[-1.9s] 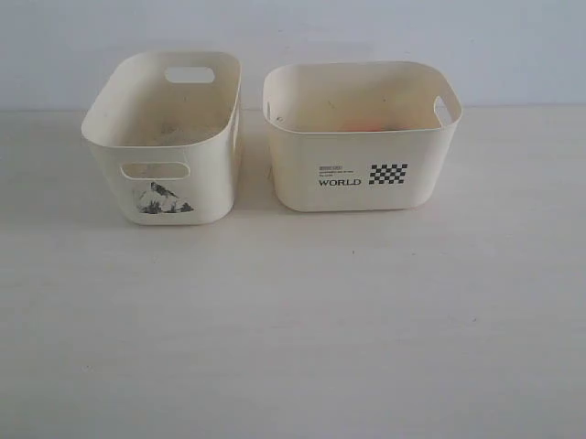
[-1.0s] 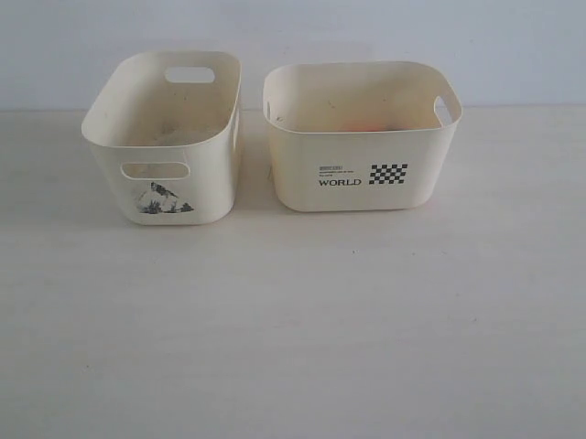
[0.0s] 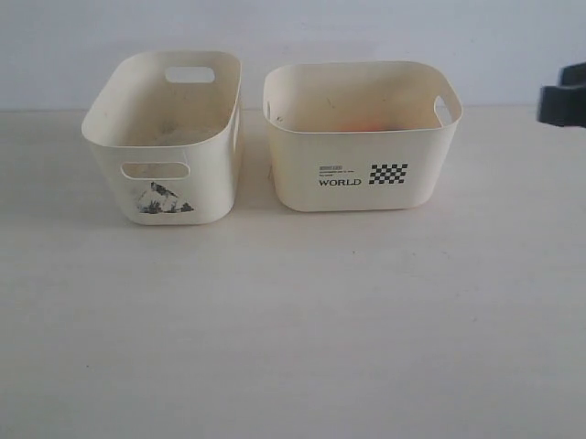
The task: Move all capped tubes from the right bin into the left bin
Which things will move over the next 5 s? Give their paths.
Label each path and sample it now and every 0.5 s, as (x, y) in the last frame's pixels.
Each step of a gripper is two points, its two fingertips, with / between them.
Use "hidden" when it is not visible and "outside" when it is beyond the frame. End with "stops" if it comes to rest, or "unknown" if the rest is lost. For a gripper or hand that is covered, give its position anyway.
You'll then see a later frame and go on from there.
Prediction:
clear tube with orange cap: hidden hidden hidden hidden hidden hidden hidden hidden (341, 87) (287, 47) (255, 36)
robot's right gripper: (570, 70)/(571, 70) (428, 40)/(428, 40) outside (394, 9)/(394, 9) (350, 81)/(350, 81) (355, 114)/(356, 114) (333, 148)/(373, 146) (338, 170)/(364, 168) (324, 89)/(346, 90) (276, 57)/(299, 59) (209, 42)/(229, 45)

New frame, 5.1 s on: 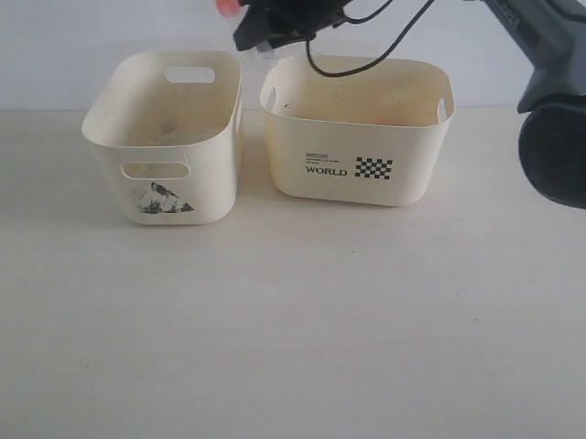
clear tube with orange cap: (249, 34) (314, 18) (262, 53) (150, 68) (138, 90) (163, 165) (178, 143) (185, 135) stops
robot's right gripper: (237, 39)/(257, 42) (294, 11)/(313, 17) (240, 66)/(260, 67) (139, 93)/(166, 80) (112, 99)/(152, 83) (141, 83)/(141, 83) (261, 114)/(261, 114) (388, 37)/(388, 37) (349, 81)/(349, 81) (357, 115)/(358, 115) (363, 137)/(389, 130)

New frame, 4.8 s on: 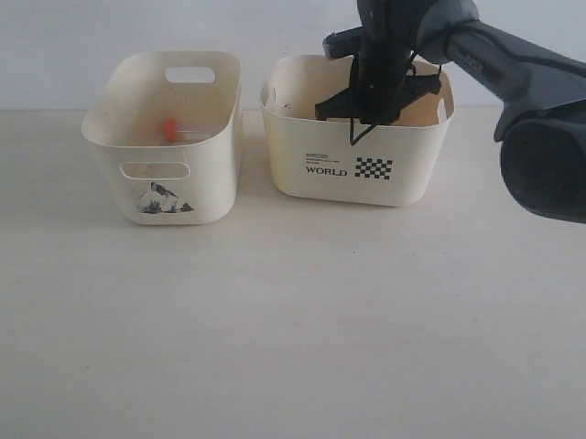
clear tube with orange cap: hidden hidden hidden hidden hidden (378, 97) (335, 84) (185, 61) (145, 123) hidden hidden
robot's right gripper: (369, 134)/(371, 134) (359, 155)/(394, 146) (357, 168)/(392, 162) (358, 169)/(379, 165) (351, 113)/(374, 110) (356, 97)/(381, 94) (361, 143)/(388, 137) (93, 89)/(123, 82) (101, 81)/(148, 69) (135, 128)/(135, 128) (409, 58)/(409, 58)

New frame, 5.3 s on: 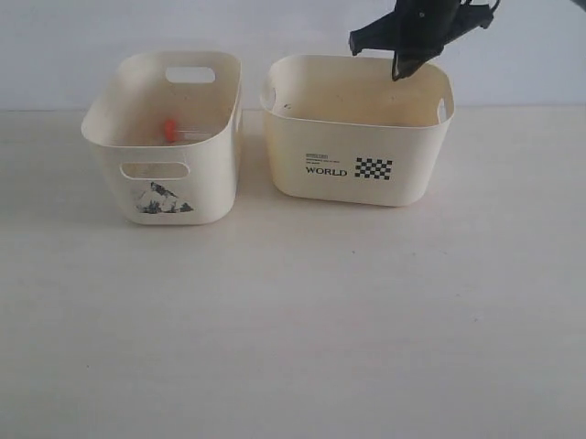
robot's right gripper: (399, 70)/(399, 70) (316, 116)/(316, 116) (299, 124)/(301, 125) (283, 132)/(316, 143) (273, 139)/(306, 154) (273, 149)/(304, 164) (274, 149)/(305, 164) (275, 148)/(307, 160) (277, 153)/(309, 165) (287, 158)/(298, 162) (299, 145)/(301, 146)

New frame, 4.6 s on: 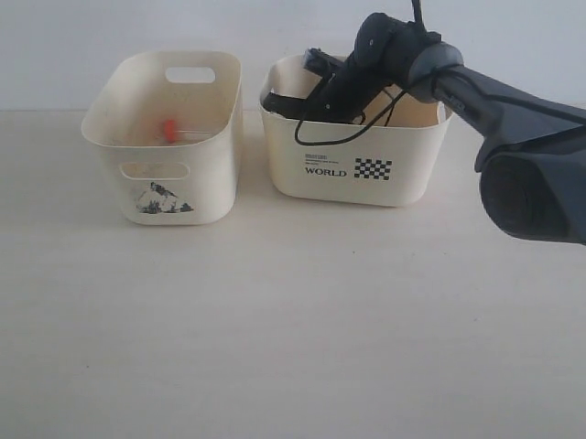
clear tube with blue cap: hidden hidden hidden hidden hidden hidden hidden hidden (346, 93) (340, 64) (270, 55)
robot's right gripper: (294, 159)/(295, 159) (287, 128)/(307, 132) (281, 111)/(310, 120) (284, 130)/(318, 147) (278, 143)/(312, 158) (289, 150)/(306, 157) (288, 150)/(308, 157) (327, 136)/(347, 138) (331, 86)/(353, 85) (327, 54)/(350, 54) (158, 77)/(186, 70)

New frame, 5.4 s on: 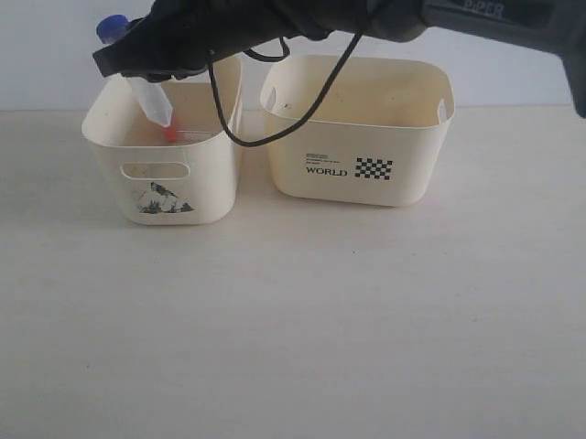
clear tube with blue cap: (136, 71) (158, 132) (167, 143) (174, 142) stops
robot's right gripper: (113, 64)/(139, 56) (115, 53)/(156, 37) (136, 66)/(136, 66) (252, 113)/(252, 113) (430, 76)/(430, 76) (362, 91)/(362, 91) (374, 102)/(374, 102) (351, 128)/(351, 128) (384, 141)/(384, 141) (383, 149)/(406, 136) (376, 151)/(416, 137)

